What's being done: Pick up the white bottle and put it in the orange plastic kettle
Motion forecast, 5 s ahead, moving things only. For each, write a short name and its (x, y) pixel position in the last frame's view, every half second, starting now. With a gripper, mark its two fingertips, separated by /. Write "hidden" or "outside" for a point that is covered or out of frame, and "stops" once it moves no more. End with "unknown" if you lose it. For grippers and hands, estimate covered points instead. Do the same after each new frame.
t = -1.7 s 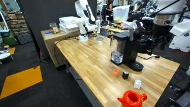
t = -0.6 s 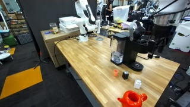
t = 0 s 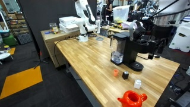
gripper: (159, 54)/(150, 59) (157, 56)/(148, 61) (152, 65)/(144, 71) (152, 66)/(143, 71) (153, 70)/(144, 74) (152, 75)/(143, 79) (152, 77)/(143, 82) (150, 77)/(142, 81) (147, 78)/(137, 82) (146, 79)/(136, 82) (146, 78)/(135, 81)

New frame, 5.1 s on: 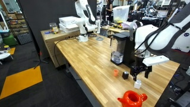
white bottle: (138, 84) (138, 84) (138, 84) (138, 84) (138, 84) (137, 83) (138, 79) (141, 77) (143, 78) (144, 83) (143, 85)
gripper: (146, 78)/(135, 81) (147, 83)/(136, 86) (144, 82)/(134, 84) (144, 82)/(134, 85) (142, 83)/(136, 84) (141, 83)/(135, 84) (139, 77)/(134, 78) (145, 74)/(139, 76) (148, 77)/(143, 80) (147, 80)/(142, 84) (146, 82)/(141, 86)

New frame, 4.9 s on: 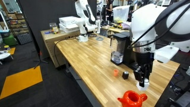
white bottle: (143, 85) (141, 86) (141, 86) (140, 87) (140, 88) (138, 90) (136, 92) (134, 94) (135, 94) (134, 96) (133, 99)
gripper: (146, 82)/(142, 86) (144, 82)/(140, 87) (144, 83)/(140, 87) (144, 83)/(140, 87) (143, 85)/(139, 90) (139, 87)/(136, 92) (138, 91)/(134, 96) (137, 90)/(133, 96) (137, 91)/(134, 96) (137, 91)/(133, 96) (138, 89)/(132, 97)

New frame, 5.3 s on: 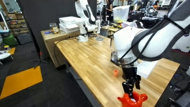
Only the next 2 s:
gripper: (138, 89)/(132, 97) (138, 81)/(131, 91) (151, 67)/(143, 73) (170, 63)/(159, 66) (174, 62)/(164, 64)

